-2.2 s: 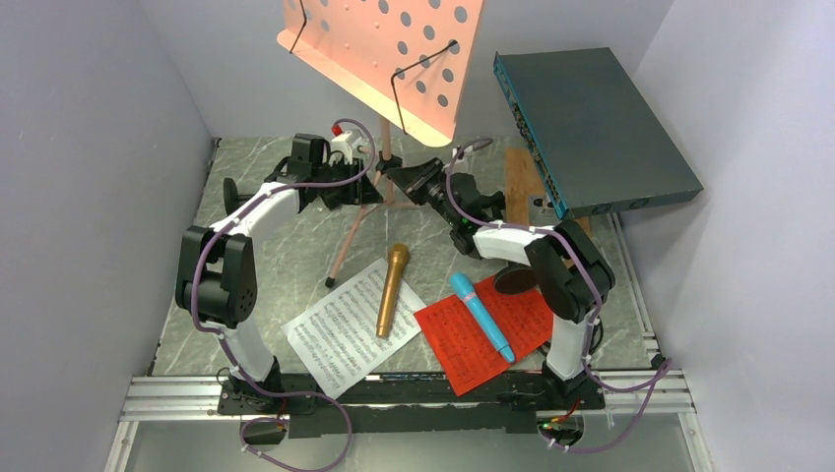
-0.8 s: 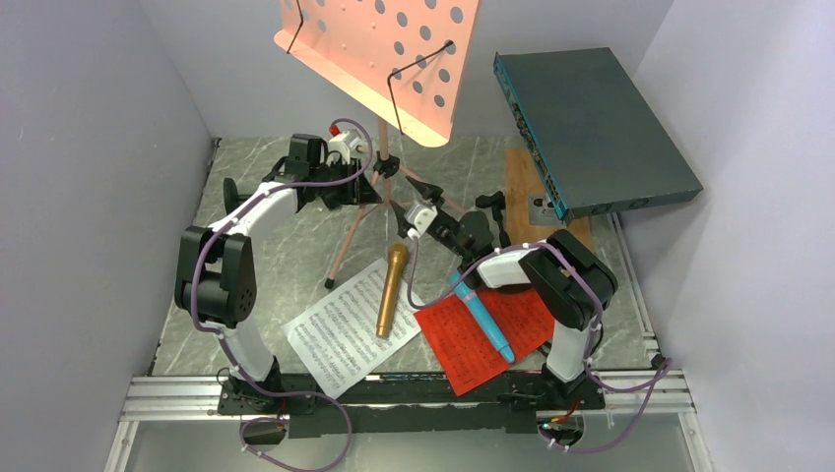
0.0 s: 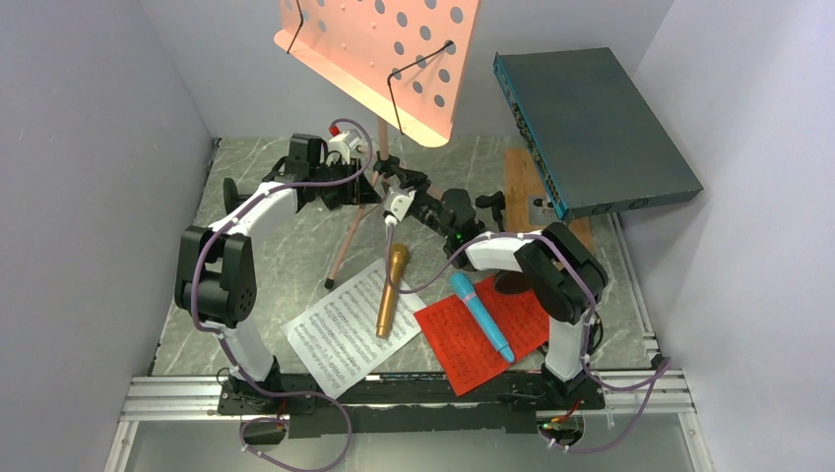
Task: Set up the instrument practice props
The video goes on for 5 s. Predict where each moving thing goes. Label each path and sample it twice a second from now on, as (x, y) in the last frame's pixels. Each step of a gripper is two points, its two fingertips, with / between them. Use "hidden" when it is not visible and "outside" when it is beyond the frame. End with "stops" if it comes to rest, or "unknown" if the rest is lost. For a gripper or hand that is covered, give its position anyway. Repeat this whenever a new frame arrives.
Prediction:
gold microphone: (391, 289) (391, 289) (391, 289) (391, 289) (397, 291) (410, 294) (415, 296) (407, 295) (411, 297) (430, 300) (445, 302)
robot's left gripper: (374, 200)/(380, 200) (373, 199)/(379, 199) (371, 194)/(376, 194) (385, 183)/(390, 183) (390, 190)/(394, 190) (394, 195)/(398, 195) (382, 205)/(400, 199) (360, 228)/(382, 222) (338, 292)/(363, 282) (350, 306)/(378, 300) (334, 297)/(367, 290)
robot's right gripper: (382, 183)/(390, 167) (383, 170)/(384, 169) (383, 160)/(384, 160) (395, 143)/(395, 144) (397, 147)/(406, 152) (408, 170)/(429, 175) (417, 208)/(440, 208) (408, 258)/(432, 249) (383, 304)/(403, 290) (389, 315)/(409, 303) (397, 308)/(421, 298)

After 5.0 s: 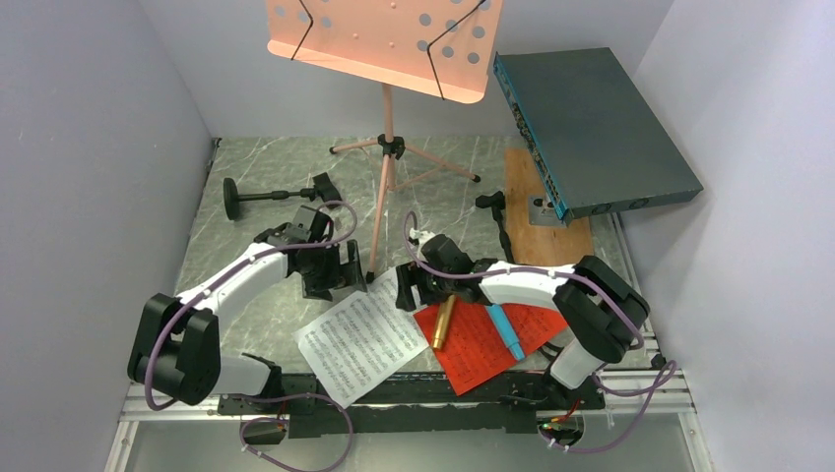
white sheet music: (365, 336) (374, 339) (378, 347) (380, 349) (372, 320) (355, 271) (349, 268) (360, 282) (369, 293) (380, 312) (378, 326)
robot's left gripper: (332, 298)/(365, 290) (344, 317)/(374, 307) (360, 314)/(383, 306) (373, 311)/(377, 309) (364, 289)/(364, 289) (334, 246)/(334, 246) (334, 248)/(334, 248) (346, 261)/(346, 261) (337, 249)/(357, 275) (344, 242)/(364, 269) (372, 270)/(376, 291)
robot's right gripper: (398, 304)/(422, 294) (396, 302)/(420, 293) (395, 305)/(419, 296) (396, 303)/(419, 295) (404, 291)/(429, 280) (409, 266)/(435, 254) (410, 248)/(433, 227) (397, 270)/(403, 257) (402, 269)/(402, 268) (403, 301)/(403, 301) (403, 314)/(403, 314)

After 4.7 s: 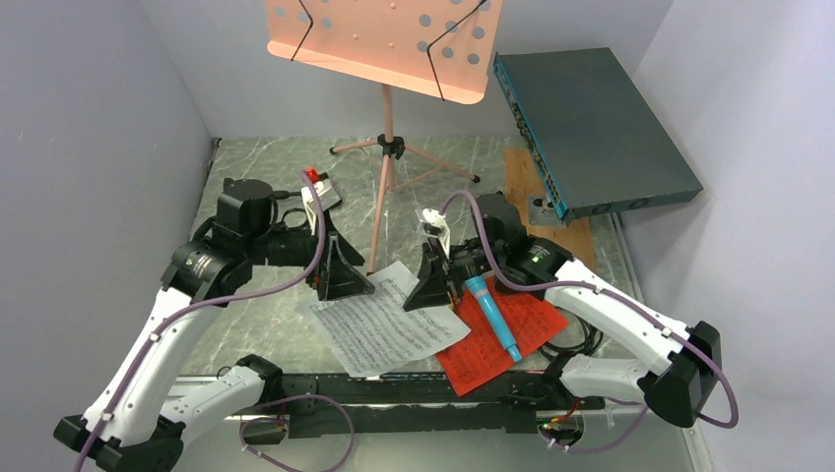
white sheet music: (385, 319) (375, 327) (366, 318) (348, 281) (349, 237) (353, 202) (363, 192) (373, 186) (385, 183) (400, 137) (398, 63)
robot's left gripper: (363, 261)/(374, 287) (379, 278)/(380, 290) (373, 289)/(374, 289) (355, 255)/(355, 255) (323, 208)/(323, 208) (329, 182)/(329, 182) (336, 176)/(336, 176) (343, 166)/(343, 166) (340, 162)/(340, 162) (327, 122)/(335, 127) (264, 90)/(312, 83)
robot's right gripper: (403, 307)/(403, 307) (401, 312)/(401, 312) (389, 306)/(389, 305) (393, 289)/(394, 261) (405, 241)/(405, 216) (408, 219)/(408, 196) (408, 204)/(407, 185) (417, 203)/(413, 182) (432, 201)/(425, 179) (438, 163)/(438, 163) (429, 50)/(429, 50)

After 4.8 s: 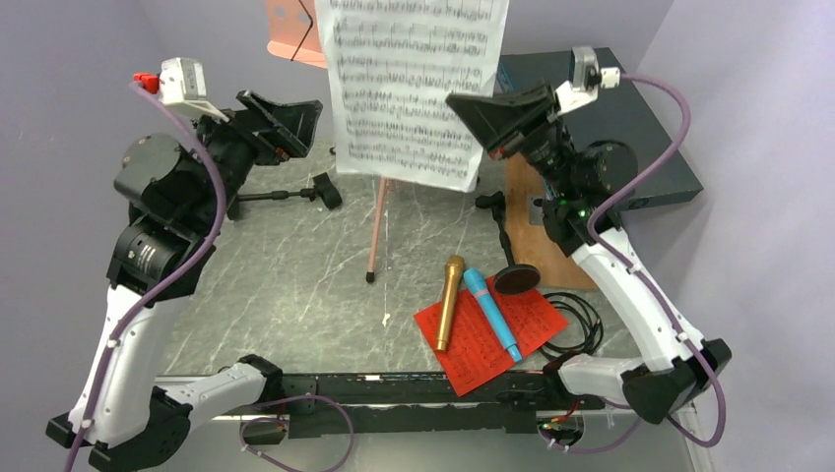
white sheet music: (410, 81) (384, 40) (389, 25) (370, 19) (369, 18) (370, 18) (367, 18) (357, 19) (346, 19) (335, 18) (333, 18)
robot's left gripper: (277, 106)/(318, 101) (226, 59)/(270, 44) (239, 26)/(252, 10) (275, 17)/(284, 10) (305, 18)/(310, 13) (307, 14)/(310, 10) (315, 11)/(316, 9) stops
robot's right gripper: (448, 95)/(448, 94) (408, 10)/(409, 10) outside outside outside outside outside outside outside outside outside

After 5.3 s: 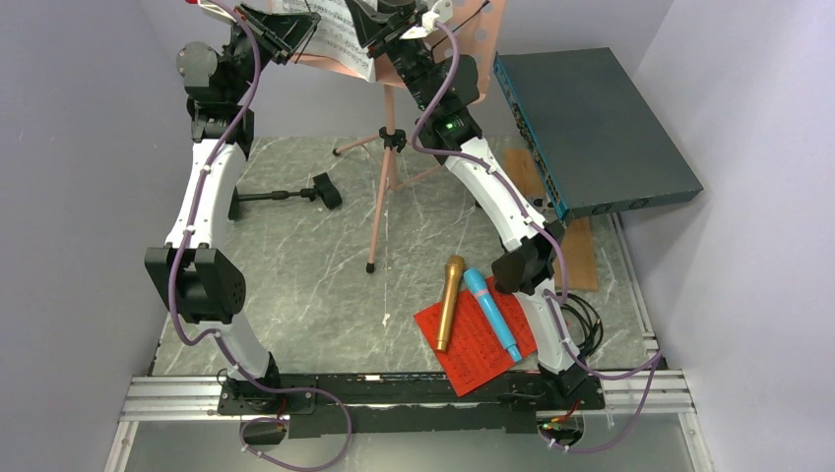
gold microphone: (449, 303) (449, 303) (449, 303) (449, 303) (449, 303) (448, 302) (439, 302) (431, 301) (412, 297) stops
robot's left gripper: (316, 14)/(317, 14) (309, 25)/(313, 18) (289, 40)/(296, 29) (278, 96)/(293, 88) (392, 271)/(411, 270) (419, 322)/(446, 326) (390, 311)/(420, 313) (365, 317)/(392, 309) (412, 330)/(426, 317) (360, 330)/(384, 310) (345, 331)/(375, 313)
robot's right gripper: outside outside outside (418, 148)/(454, 124) (436, 282)/(463, 270) (450, 305)/(476, 301) (448, 337)/(476, 336) (411, 322)/(437, 319) (437, 316)/(466, 312) (440, 346)/(472, 335) (429, 343)/(455, 330)

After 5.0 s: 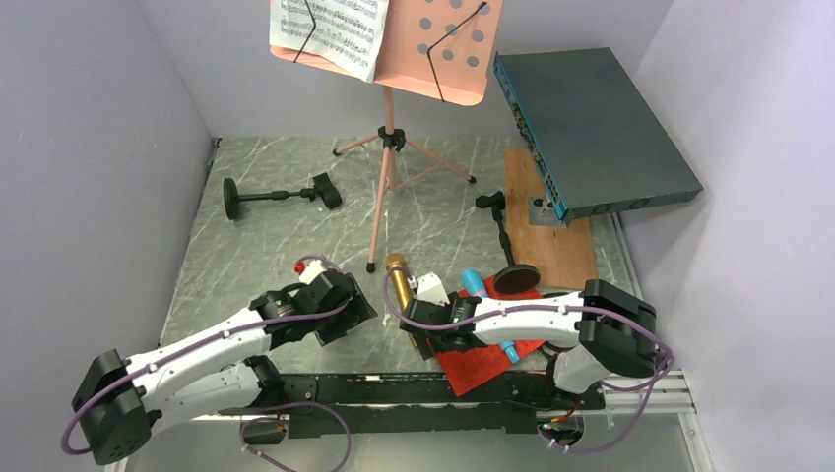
red sheet music: (485, 331) (489, 327) (494, 326) (467, 273) (442, 244) (421, 246) (398, 276) (389, 280) (387, 279) (360, 238) (381, 201)
gold microphone: (407, 299) (408, 298) (416, 296) (424, 294) (418, 296) (406, 299) hidden hidden hidden (399, 303) (398, 303)
blue microphone: (491, 316) (491, 315) (496, 311) (482, 308) (457, 305) (431, 303) stops
black desktop microphone stand: (506, 248) (506, 248) (506, 248) (508, 244) (492, 247) stops
robot's left gripper: (345, 330)/(374, 312) (375, 324)/(403, 309) (413, 308)/(434, 293) (398, 271)/(417, 274) (405, 264)/(432, 288) (346, 277)/(380, 284) (317, 281)/(349, 261) (332, 284)/(363, 270) (357, 291)/(365, 286) (345, 237)/(345, 237) (351, 226)/(351, 226)
robot's right gripper: (429, 343)/(457, 329) (445, 332)/(446, 331) (450, 323)/(450, 323) (443, 253)/(444, 253) (437, 214)/(437, 214) (404, 241)/(404, 240) (379, 333)/(393, 299) (407, 312)/(432, 292) (411, 311)/(437, 293) (421, 252)/(450, 238) (430, 216)/(444, 199)

